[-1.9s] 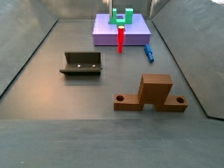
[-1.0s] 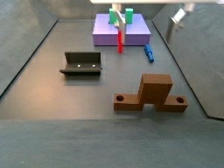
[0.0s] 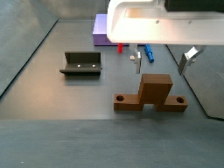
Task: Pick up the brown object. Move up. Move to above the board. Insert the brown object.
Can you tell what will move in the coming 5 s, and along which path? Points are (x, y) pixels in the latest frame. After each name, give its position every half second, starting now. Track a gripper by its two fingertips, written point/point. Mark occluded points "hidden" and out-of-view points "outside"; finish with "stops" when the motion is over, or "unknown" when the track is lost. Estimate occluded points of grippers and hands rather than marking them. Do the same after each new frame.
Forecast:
brown T-shaped block with two holes: (152, 94) (152, 94) (152, 94) (152, 94) (154, 95) (153, 94) (156, 92) (161, 73) (178, 16) (156, 1) hidden
gripper: (138, 71)/(177, 73) (138, 80)/(176, 82) (139, 86)/(176, 87) (148, 88)/(165, 89) (147, 88)/(163, 89) (146, 87)/(162, 88) (149, 85)/(166, 86) (155, 58)/(175, 59) outside outside outside

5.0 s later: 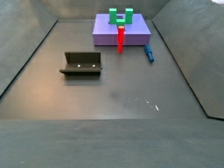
brown T-shaped block with two holes: hidden hidden hidden hidden hidden (128, 0) (125, 1) (121, 5) (121, 7) (122, 11) (123, 15)
gripper: outside outside outside outside outside outside outside outside outside outside (120, 2)/(121, 4)

